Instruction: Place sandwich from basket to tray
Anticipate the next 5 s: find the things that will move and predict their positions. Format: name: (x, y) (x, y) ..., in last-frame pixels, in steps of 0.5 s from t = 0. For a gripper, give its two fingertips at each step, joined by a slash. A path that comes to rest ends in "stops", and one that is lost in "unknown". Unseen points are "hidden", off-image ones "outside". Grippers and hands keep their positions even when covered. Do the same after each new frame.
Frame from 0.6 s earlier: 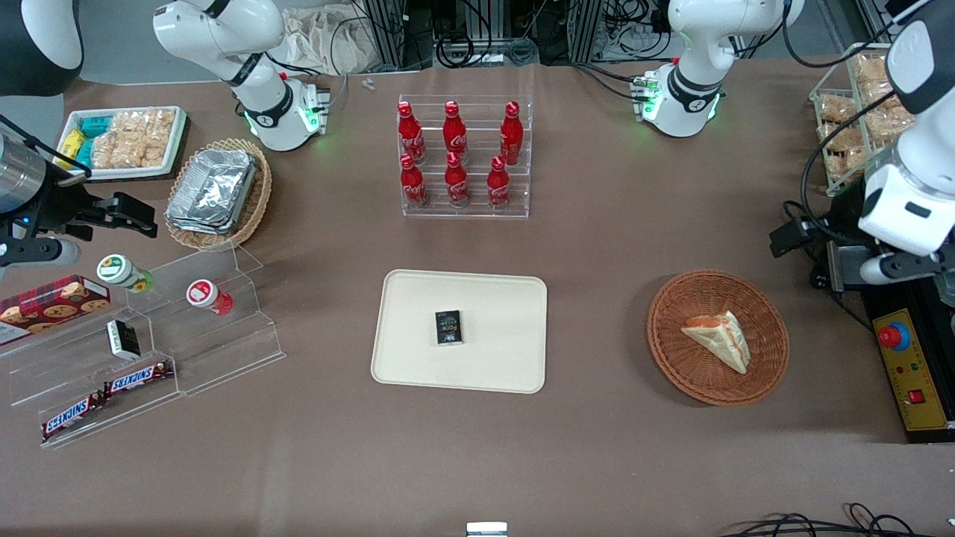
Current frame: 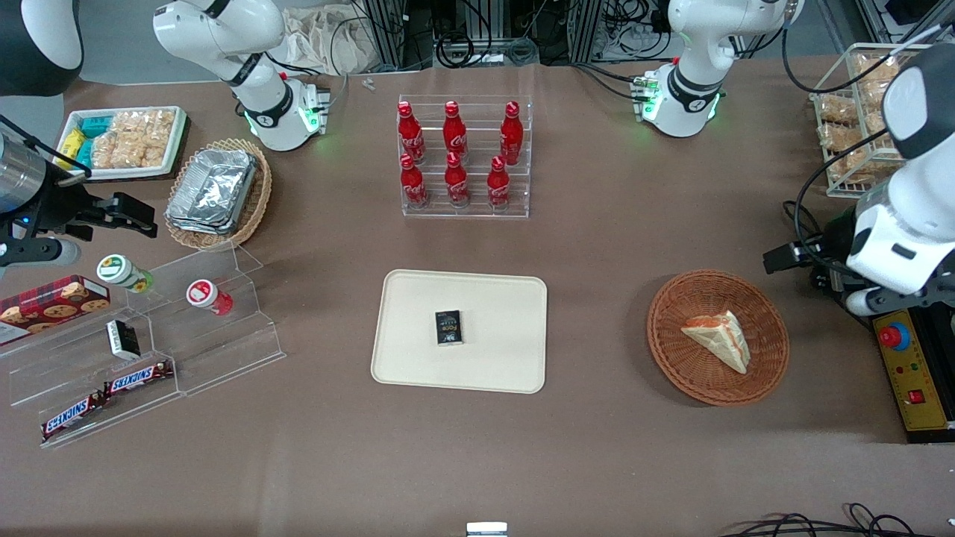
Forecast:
triangular wrapped sandwich: (721, 339) (721, 339) (721, 339) (721, 339) (721, 339) (725, 334) (731, 318) (701, 320) (631, 331) (561, 341) (518, 348)
right gripper: (764, 255)/(767, 272) (746, 287)/(743, 303) (729, 318)/(719, 335) (721, 324)/(706, 340) (722, 326)/(707, 343) (727, 322)/(715, 336) (733, 302)/(722, 317) (704, 300)/(691, 314) (636, 319)/(621, 327) (569, 337)/(552, 340) (528, 348)/(509, 348)

